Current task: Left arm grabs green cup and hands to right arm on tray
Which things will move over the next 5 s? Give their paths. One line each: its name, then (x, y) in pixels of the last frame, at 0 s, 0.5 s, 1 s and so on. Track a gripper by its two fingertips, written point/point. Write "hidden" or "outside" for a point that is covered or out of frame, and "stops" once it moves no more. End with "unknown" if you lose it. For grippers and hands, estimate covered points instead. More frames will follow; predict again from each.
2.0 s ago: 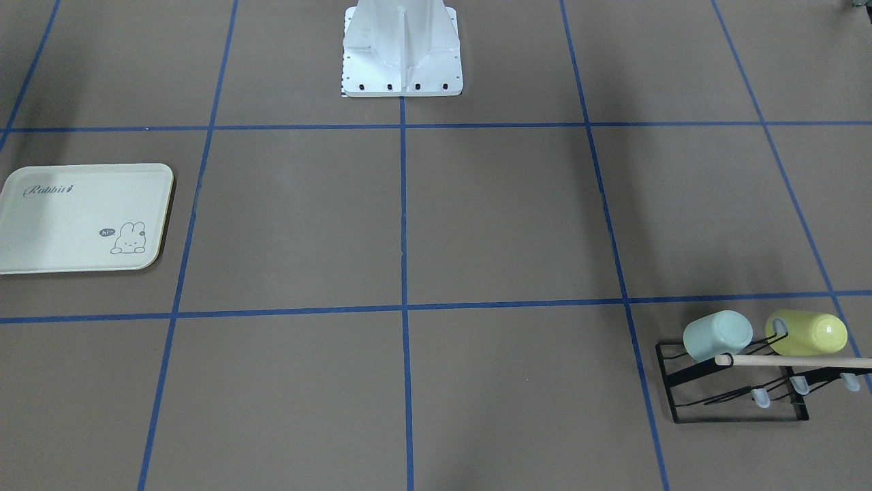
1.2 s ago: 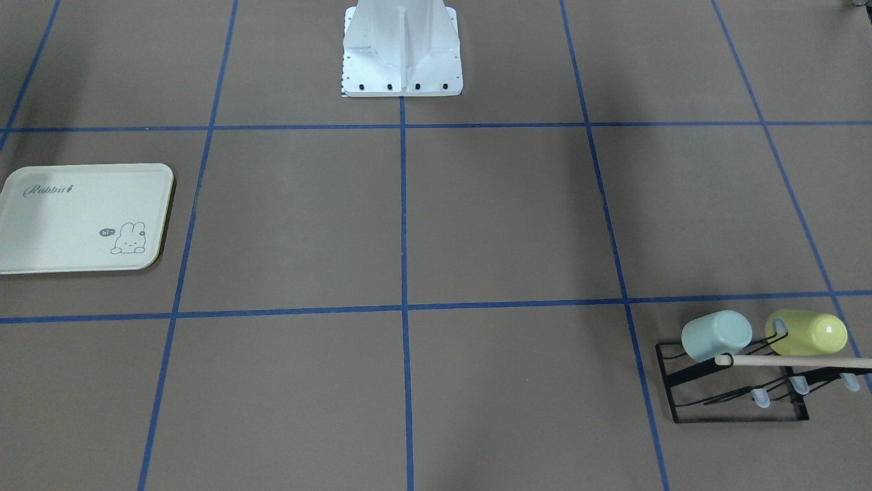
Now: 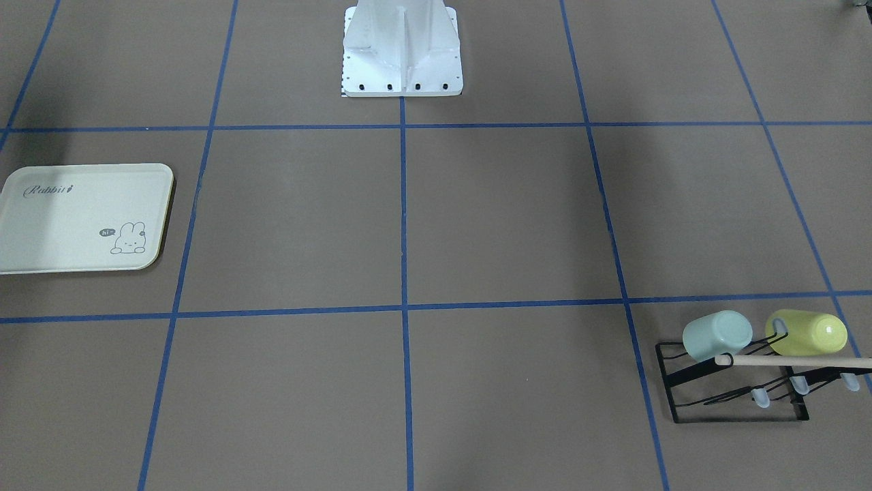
pale green cup: (717, 336) (717, 336) (717, 336) (717, 336) (717, 336) (717, 336) (717, 336) (717, 336) (717, 336) (742, 324) (775, 302)
robot's left gripper: outside outside/(828, 205) (819, 271)/(756, 256) (785, 314)/(722, 304) (773, 329)/(711, 321) (765, 329)/(704, 321) (758, 331)/(698, 323) (747, 333)/(704, 327) (752, 333)/(709, 327) (779, 322)/(733, 314) (826, 283)/(775, 277)

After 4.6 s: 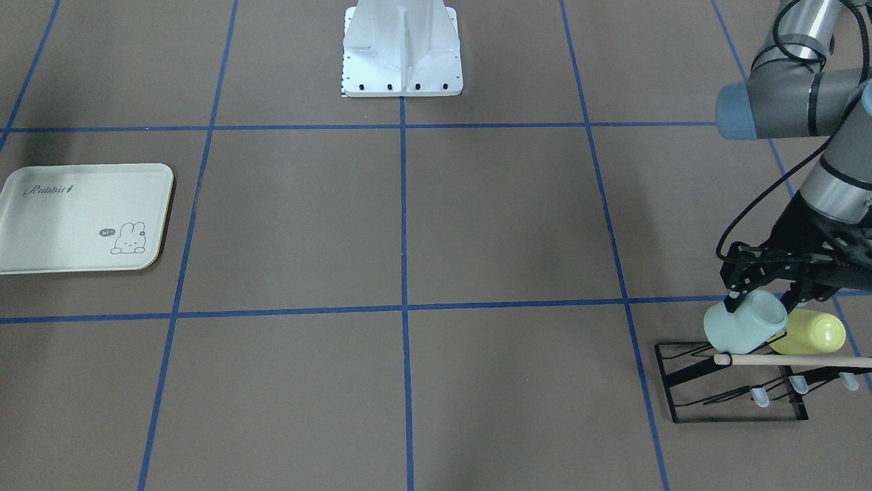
pale green cup: (745, 323) (779, 300) (733, 276) (645, 253) (565, 212) (502, 130) (453, 64) (443, 44) (436, 34) (431, 32) (427, 29)
robot's left gripper: (783, 319)/(737, 311) (829, 281)/(779, 276) (775, 277)/(731, 273) (689, 264)/(652, 256) (582, 213)/(552, 195) (506, 136)/(479, 103) (477, 68)/(453, 27) (469, 51)/(446, 9) (465, 46)/(442, 4) (457, 40)/outside (456, 43)/(433, 0)
robot's right gripper: outside outside outside (26, 209)/outside (128, 188)/(103, 230) (215, 97)/(212, 161) outside/(248, 79) outside/(303, 43) outside/(349, 54) outside/(376, 46) outside/(383, 26)

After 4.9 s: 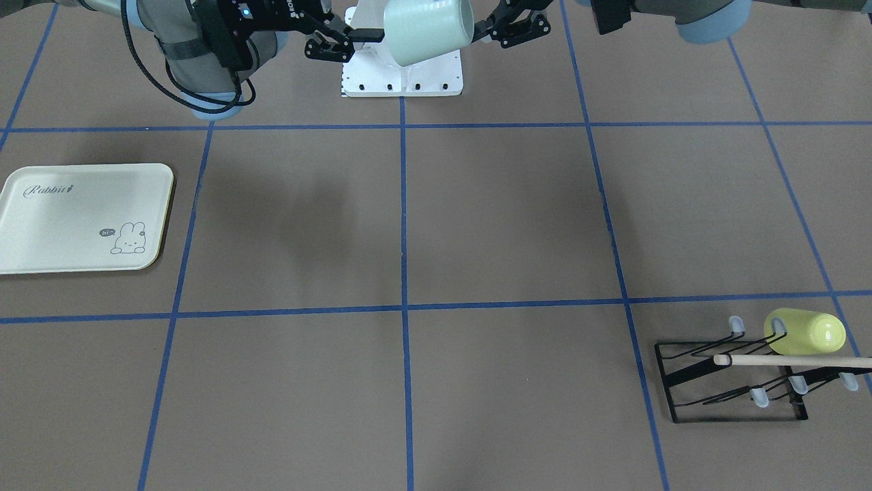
pale green cup: (428, 30) (426, 27) (424, 23) (421, 23) (417, 24) (406, 40) (391, 65) (307, 134) (218, 205) (130, 263) (53, 266)
robot's left gripper: (456, 42)/outside (456, 41)/outside (455, 35)/outside (451, 32)/outside (450, 28)/outside (464, 41)/outside (481, 51)/outside (489, 72)/(454, 12) (510, 131)/(469, 88) (583, 191)/(533, 169) (692, 212)/(640, 195)
robot's right gripper: outside/(382, 31) outside/(387, 21) outside/(391, 21) outside/(398, 15) outside/(403, 0) outside (372, 42)/(372, 46) (345, 142)/(344, 145) (254, 224)/(252, 226) (141, 258)/(138, 259) (57, 260)/(54, 261)

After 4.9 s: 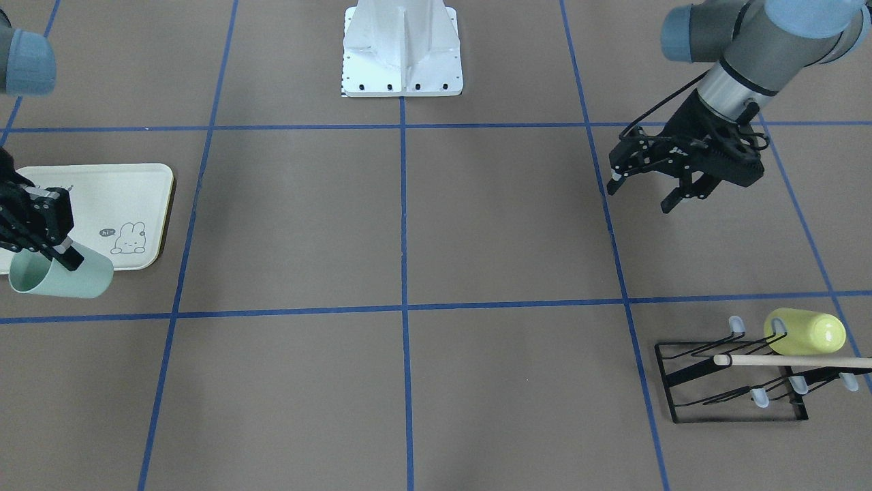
pale green cup: (61, 270) (25, 250) (0, 235) (0, 231) (19, 220) (38, 212) (52, 209) stops
robot's left gripper: (667, 211)/(616, 193) (782, 211)/(727, 198) outside/(845, 186) outside outside outside outside outside outside outside outside
robot's right gripper: (76, 264)/(73, 265) outside outside outside (27, 230)/(24, 231) (53, 204)/(51, 204) (72, 204)/(62, 205) (94, 199)/(51, 203) (52, 191)/outside outside outside

